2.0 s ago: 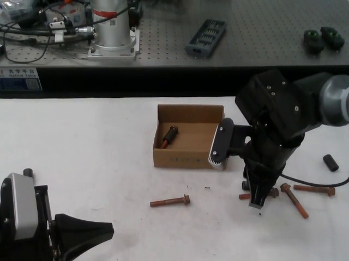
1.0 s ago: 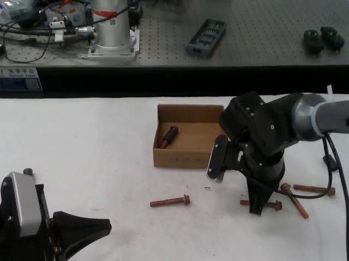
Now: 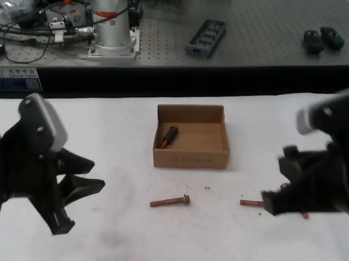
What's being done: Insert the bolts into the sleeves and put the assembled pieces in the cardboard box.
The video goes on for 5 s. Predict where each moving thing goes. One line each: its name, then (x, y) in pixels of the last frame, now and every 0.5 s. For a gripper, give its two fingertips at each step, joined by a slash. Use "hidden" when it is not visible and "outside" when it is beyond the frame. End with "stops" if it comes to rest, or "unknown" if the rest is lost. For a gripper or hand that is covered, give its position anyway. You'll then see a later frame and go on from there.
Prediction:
black sleeve: (292, 156) (303, 163) (314, 170) (319, 173) (319, 173) (319, 174) (318, 176) (320, 176) (322, 175) (304, 182) (269, 193)
rusty flange bolt: (171, 202) (171, 202) (171, 202) (171, 202) (171, 202) (171, 202) (171, 202) (174, 190) (171, 157) (165, 148) (157, 151)
left gripper: (104, 184)/(94, 164) (120, 203)/(119, 181) (136, 221)/(144, 199) (153, 224)/(162, 207) (165, 219)/(172, 202) (172, 224)/(178, 206) (176, 213)/(180, 201) (182, 194)/(182, 186) (186, 151)/(183, 142) (180, 139)/(176, 126) (169, 146)/(166, 130)
right gripper: (282, 166)/(294, 157) (291, 174)/(303, 165) (299, 181)/(312, 172) (303, 183)/(316, 175) (303, 183)/(316, 175) (302, 184)/(315, 175) (302, 186)/(315, 178) (305, 186)/(317, 177) (307, 185)/(320, 177) (289, 193)/(301, 184) (256, 205)/(267, 194)

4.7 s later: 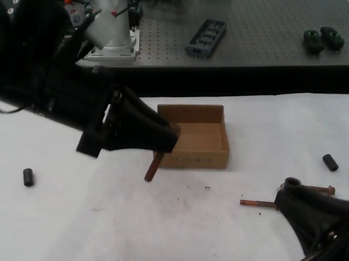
black sleeve: (292, 187) (254, 198) (213, 200) (186, 197) (171, 204) (163, 212) (163, 218) (163, 219) (162, 216) (161, 218) (162, 225)
rusty flange bolt: (162, 152) (153, 151) (137, 136) (123, 131) (137, 155) (152, 176) (155, 183) (154, 181) (153, 179) (156, 185) (165, 199)
left gripper: (175, 144)/(172, 129) (164, 148)/(162, 131) (145, 132)/(142, 117) (130, 127)/(123, 112) (144, 156)/(137, 135) (158, 176)/(153, 156) (161, 182)/(156, 164) (160, 179)/(155, 160) (159, 177)/(154, 157) (162, 183)/(158, 165) (173, 199)/(170, 180)
right gripper: (277, 198)/(289, 188) (242, 209)/(252, 198) (204, 210)/(212, 199) (178, 207)/(185, 196) (164, 216)/(170, 203) (157, 225)/(162, 210) (156, 232)/(161, 217) (156, 232)/(161, 217) (155, 229)/(160, 214) (154, 231)/(160, 216) (155, 239)/(160, 223)

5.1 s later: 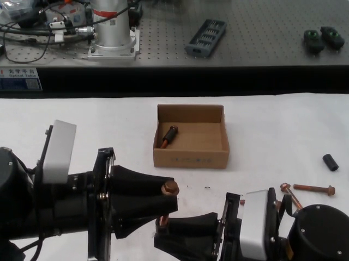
black sleeve: (162, 227) (162, 228) (164, 222) (166, 220) (167, 219) (170, 216) (174, 210) (177, 205) (193, 170) (218, 115) (222, 78)
rusty flange bolt: (167, 202) (168, 204) (170, 197) (166, 193) (166, 199) (170, 204) (174, 205) (177, 206) (193, 174) (217, 121) (222, 84)
left gripper: (177, 204)/(173, 184) (178, 206)/(174, 186) (179, 198)/(174, 180) (173, 195)/(168, 176) (173, 201)/(169, 182) (168, 200)/(163, 178) (156, 188)/(150, 164) (144, 177)/(137, 150) (119, 167)/(112, 146) (84, 158)/(81, 148) (52, 161)/(48, 152)
right gripper: (155, 241)/(160, 225) (156, 242)/(161, 226) (157, 236)/(162, 221) (159, 233)/(164, 218) (160, 232)/(166, 217) (162, 228)/(168, 214) (165, 221)/(172, 209) (169, 215)/(176, 203) (184, 179)/(192, 169) (206, 125)/(215, 117) (209, 85)/(220, 78)

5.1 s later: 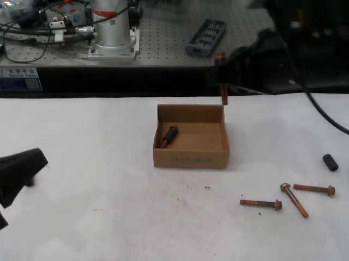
black sleeve: (221, 72) hidden hidden (201, 134) (196, 134) (191, 134) (191, 134) (191, 134) (191, 134) hidden hidden
rusty flange bolt: (222, 78) (204, 98) (214, 117) (202, 139) (197, 138) (192, 138) (192, 138) (192, 138) (192, 138) hidden hidden
bolt with black sleeve: (170, 137) (170, 137) (170, 137) (170, 137) (173, 139) (176, 140) (176, 141) (176, 141) (176, 141) hidden hidden
left gripper: (45, 162)/(41, 153) (37, 183)/(35, 177) (63, 207)/(61, 201) (68, 210)/(67, 204) (68, 210)/(67, 204) (68, 210)/(67, 204) (67, 210)/(66, 204) (87, 193)/(85, 187) (146, 183)/(152, 175) (188, 203)/(198, 185) (217, 212)/(228, 193)
right gripper: (209, 78)/(220, 71) (196, 92)/(205, 84) (207, 114)/(215, 109) (197, 134)/(206, 131) (175, 95)/(193, 97) (154, 55)/(181, 63) (255, 112)/(265, 108) (335, 197)/(334, 188) outside outside outside

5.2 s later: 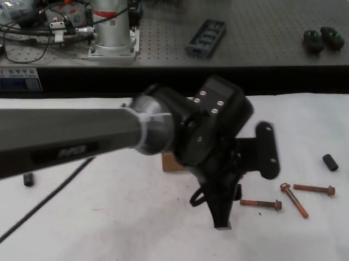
rusty flange bolt: (262, 204) (262, 204) (262, 204) (257, 193) (216, 135) (143, 73) (57, 108) (9, 137) (16, 156) (24, 174) (27, 182)
left gripper: (228, 215)/(238, 196) (260, 223)/(269, 206) (268, 219)/(275, 203) (265, 197)/(266, 189) (226, 132)/(225, 124) (153, 65)/(154, 54) (67, 104)/(66, 92) (19, 134)/(16, 122) (27, 153)/(23, 142) (34, 172)/(30, 162) (37, 180)/(32, 170)
right gripper: outside outside outside outside outside outside outside outside outside (308, 171)/(327, 170) (319, 149)/(336, 147)

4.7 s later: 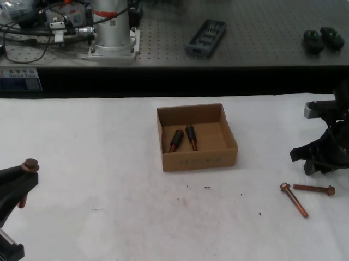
black sleeve: (191, 134) (191, 134) (190, 134) (190, 133) (189, 133) (188, 133) (187, 132) (186, 132) stops
rusty flange bolt: (192, 138) (192, 138) (191, 137) (191, 137) (190, 137) (189, 136) (188, 136) (187, 136) stops
black sleeve: (330, 163) (330, 163) (327, 163) (321, 164) (315, 165) (310, 166) (304, 166) (298, 167) (292, 168) (287, 169) (281, 170)
left gripper: (37, 180)/(32, 170) (37, 180)/(32, 170) (40, 178)/(35, 168) (44, 176)/(40, 164) (49, 173)/(45, 161) (54, 171)/(50, 157) (58, 169)/(55, 153) (63, 167)/(60, 150) (68, 164)/(64, 146) (72, 162)/(69, 143) (77, 160)/(74, 139)
right gripper: (308, 171)/(327, 170) (327, 135)/(342, 132) (325, 128)/(338, 125) (309, 141)/(320, 138) (292, 155)/(303, 151) (276, 168)/(285, 164) (259, 181)/(268, 178) (242, 194)/(251, 191) (226, 208)/(233, 204) (209, 221)/(216, 217) (192, 234)/(199, 230)

